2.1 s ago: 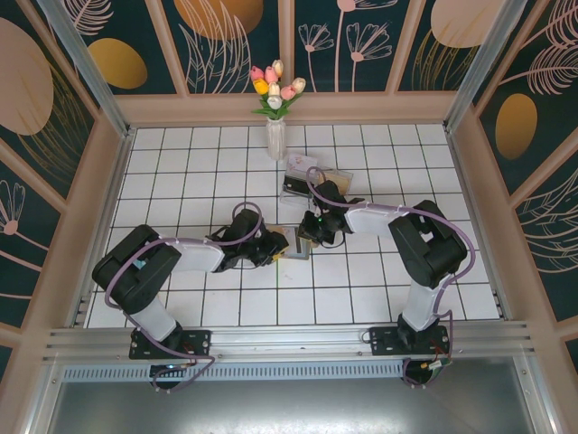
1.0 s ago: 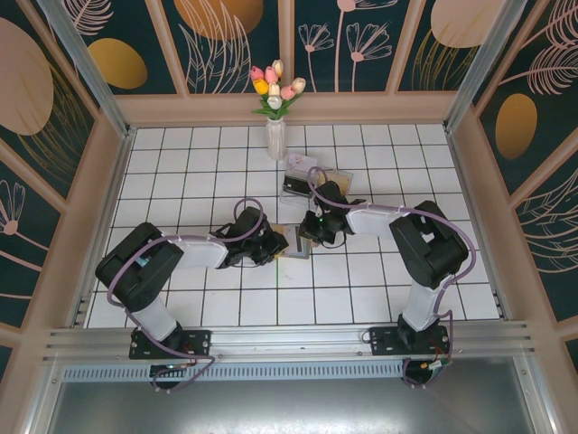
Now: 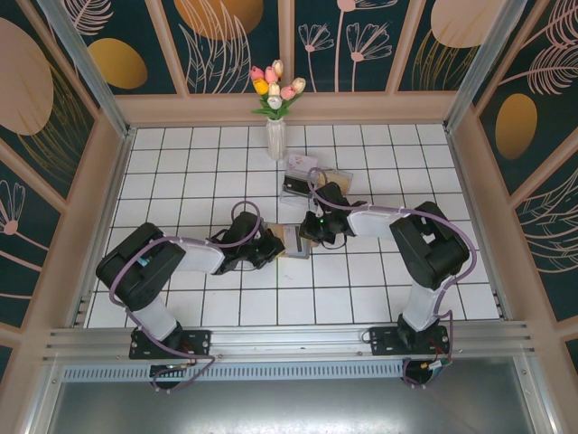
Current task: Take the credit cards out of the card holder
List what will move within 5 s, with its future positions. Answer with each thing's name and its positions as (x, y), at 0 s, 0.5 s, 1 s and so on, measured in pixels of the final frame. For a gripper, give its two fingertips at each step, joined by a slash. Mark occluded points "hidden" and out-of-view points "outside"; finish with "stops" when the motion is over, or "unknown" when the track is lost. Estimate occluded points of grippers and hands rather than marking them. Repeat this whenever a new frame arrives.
robot's left gripper: (284, 249)/(284, 248) (278, 243)/(279, 243) (262, 232)/(267, 230) (264, 238)/(265, 237) (265, 236)/(266, 235) stops
robot's right gripper: (301, 236)/(303, 236) (302, 235)/(304, 236) (300, 223)/(305, 225) (282, 238)/(285, 239) (280, 235)/(285, 238) (282, 237)/(288, 239) (284, 238)/(286, 238) (290, 239)/(291, 239) (285, 233)/(288, 236) stops

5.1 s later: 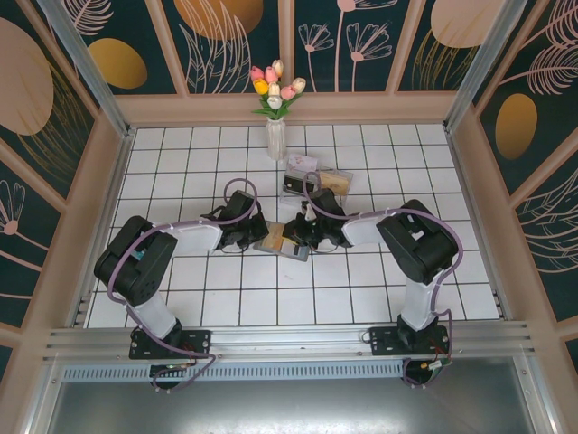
orange credit card: (275, 238) (278, 238) (284, 241) (286, 243) (286, 242) (287, 243) (292, 245) (304, 236) (301, 220) (298, 208) (294, 195)
pale pink card with black stripe: (293, 241) (295, 244) (298, 246) stops
robot's left gripper: (264, 233)/(264, 232) (265, 233)/(266, 233) (266, 234)/(266, 234) (265, 234)/(268, 233) (279, 238)/(279, 238) (275, 238)/(275, 238) (274, 238)/(275, 238) (274, 232)/(280, 229) (280, 212)/(296, 202) (296, 201)/(299, 198) (294, 186)/(294, 186)
robot's right gripper: (282, 235)/(284, 237) (286, 238)/(286, 238) (292, 239)/(292, 239) (294, 242)/(295, 242) (294, 243)/(294, 243) (295, 242)/(296, 243) (300, 243)/(300, 244) (310, 235)/(311, 236) (309, 222)/(309, 222) (306, 205)/(306, 205) (306, 181)/(307, 189)

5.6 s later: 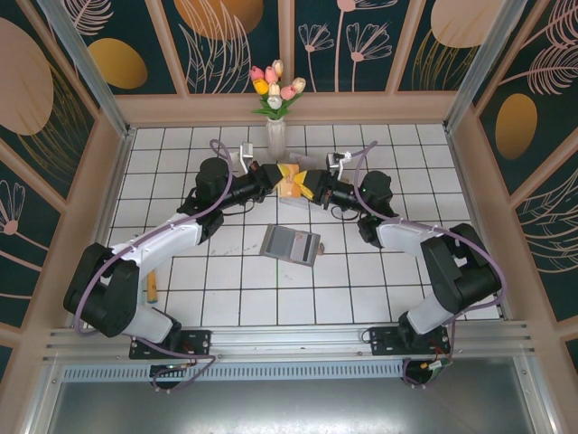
orange credit card: (289, 180) (289, 180) (307, 168) (316, 171) (326, 173) (332, 176) (332, 179) stops
robot's left gripper: (287, 172)/(287, 171) (287, 172)/(287, 171) (257, 187)/(270, 170) (228, 206)/(243, 188) (227, 209)/(243, 191) (228, 214)/(245, 196) (229, 217)/(246, 199) (229, 217)/(246, 199) (229, 217)/(246, 199) (232, 223)/(251, 207) (244, 228)/(264, 215)
robot's right gripper: (295, 177)/(295, 180) (294, 177)/(294, 177) (314, 161)/(314, 162) (333, 158)/(334, 157) (335, 165)/(335, 165) (335, 173)/(335, 173) (335, 181)/(335, 180) (334, 181)/(334, 180) (333, 180)/(335, 175) (322, 172)/(328, 168) (300, 219)/(309, 222)

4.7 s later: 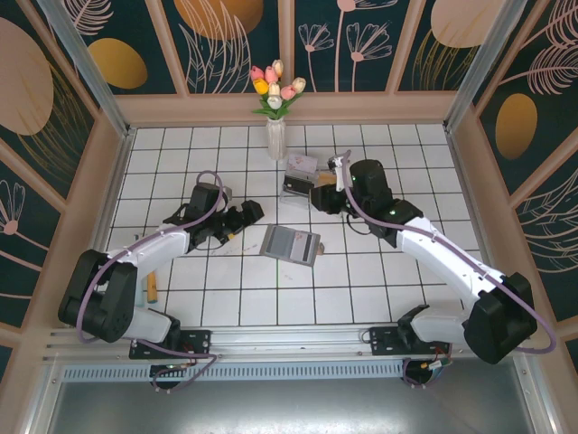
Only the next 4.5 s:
robot's left gripper: (240, 229)/(261, 214) (245, 227)/(264, 214) (250, 227)/(266, 214) (276, 232)/(284, 226) (292, 241)/(297, 238) (290, 244)/(293, 242) stops
robot's right gripper: (312, 191)/(322, 189) (297, 239)/(306, 243) (312, 247)/(315, 249) (311, 244)/(313, 245) (312, 242)/(314, 243) (312, 242)/(314, 243) (312, 242)/(314, 243) (312, 242)/(314, 243) stops

